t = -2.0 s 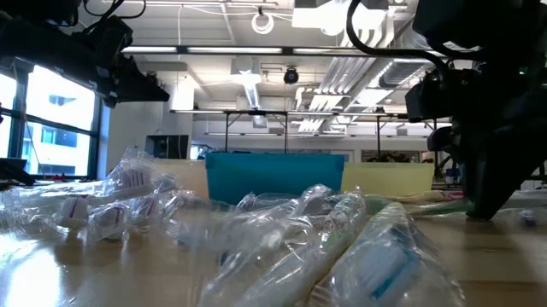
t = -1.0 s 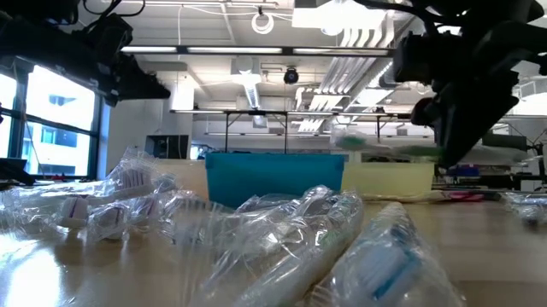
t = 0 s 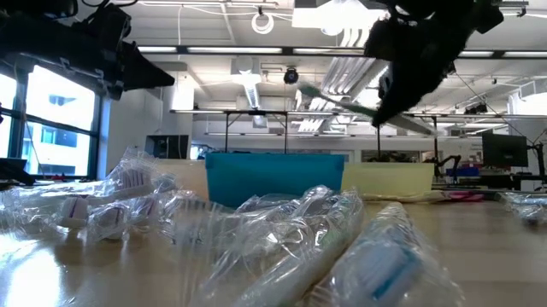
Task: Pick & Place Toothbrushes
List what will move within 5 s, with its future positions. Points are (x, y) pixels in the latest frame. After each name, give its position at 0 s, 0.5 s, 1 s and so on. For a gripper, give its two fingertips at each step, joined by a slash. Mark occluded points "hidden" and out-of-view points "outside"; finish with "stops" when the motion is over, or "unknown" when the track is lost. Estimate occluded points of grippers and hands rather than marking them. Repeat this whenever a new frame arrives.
wrapped green toothbrush: (368, 111) (318, 65) (306, 36) (276, 64) (264, 107) (280, 137) hidden hidden hidden hidden hidden
robot's right gripper: (372, 123)/(372, 123) (318, 75)/(318, 76) (307, 50)/(307, 51) (276, 75)/(277, 76) (269, 113)/(270, 114) (282, 143)/(284, 144) (286, 164)/(287, 165) (287, 165)/(292, 166) (281, 137)/(287, 141) (282, 121)/(283, 122) (276, 104)/(276, 104)

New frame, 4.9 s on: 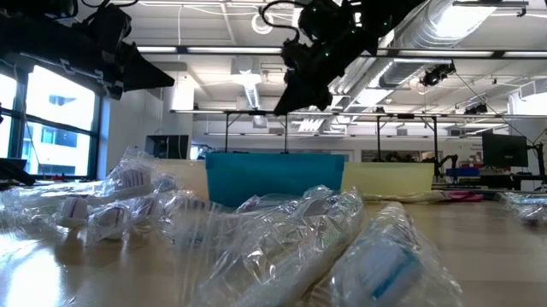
robot's right gripper: (277, 112)/(277, 112) (302, 89)/(303, 89) (349, 83)/(349, 83) (386, 99)/(386, 99) (420, 109)/(420, 109) (453, 113)/(453, 113) (542, 118)/(542, 118) outside outside outside outside

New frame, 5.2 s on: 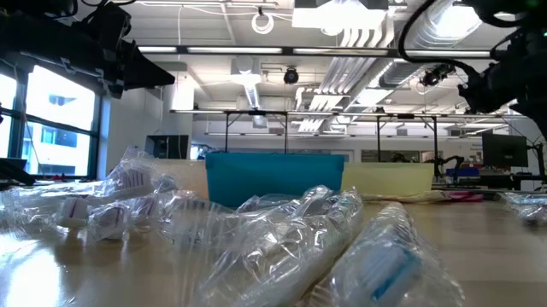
wrapped white and teal toothbrush: (538, 202) (538, 202) (540, 202) (541, 202) (543, 202) (543, 202) (541, 202) (542, 204) (539, 198) (529, 170) (519, 142)

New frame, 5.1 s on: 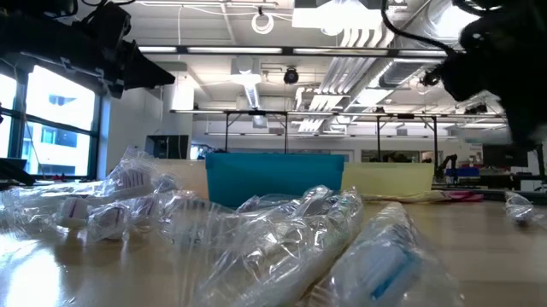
wrapped white and teal toothbrush: (517, 136) (399, 91) (332, 83) (299, 93) (279, 107) (282, 129) (289, 141) (292, 146) (292, 146) hidden hidden
robot's left gripper: (175, 79)/(175, 79) (179, 55)/(179, 54) (176, 56)/(176, 56) (176, 56)/(176, 56) (176, 56)/(176, 56) (176, 57)/(176, 57) (176, 60)/(176, 60) stops
robot's right gripper: (515, 143)/(518, 147) (360, 80)/(362, 83) (322, 70)/(323, 73) (289, 67)/(290, 69) (267, 99)/(268, 100) (273, 118)/(275, 121) (276, 124)/(277, 126) (279, 133)/(281, 135) (280, 134)/(283, 137) (277, 121)/(283, 128) (279, 93)/(284, 101)

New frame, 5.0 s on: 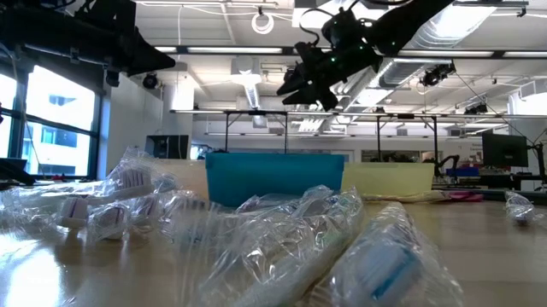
robot's left gripper: (176, 63)/(176, 63) (176, 62)/(176, 62) (177, 62)/(177, 62) (177, 62)/(177, 62) (177, 62)/(177, 62) (176, 64)/(176, 64) (172, 69)/(172, 69) (171, 76)/(171, 76) stops
robot's right gripper: (279, 93)/(284, 101) (280, 94)/(282, 98) (291, 103)/(291, 103) (323, 94)/(323, 94) (325, 97)/(325, 97) (324, 96)/(324, 96) (325, 97)/(325, 97) (322, 95)/(322, 95) (338, 93)/(338, 93) (361, 103)/(361, 103) (397, 113)/(397, 114)

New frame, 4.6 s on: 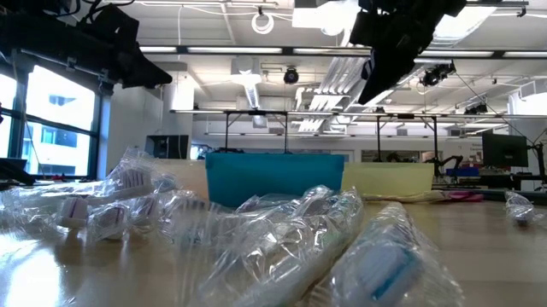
wrapped dark toothbrush: (521, 211) (521, 211) (521, 211) (521, 211) (521, 211) (521, 211) (521, 211) (521, 211) (518, 210) (511, 208) (495, 205)
robot's right gripper: (362, 103)/(362, 103) (407, 115)/(407, 115) (437, 120)/(437, 120) (456, 135)/(455, 135) (444, 132)/(433, 136) (478, 145)/(454, 150) (505, 171)/(474, 173) (534, 201)/(497, 201) (542, 226)/(504, 220) (520, 223)/(509, 221) (515, 223)/(510, 222)

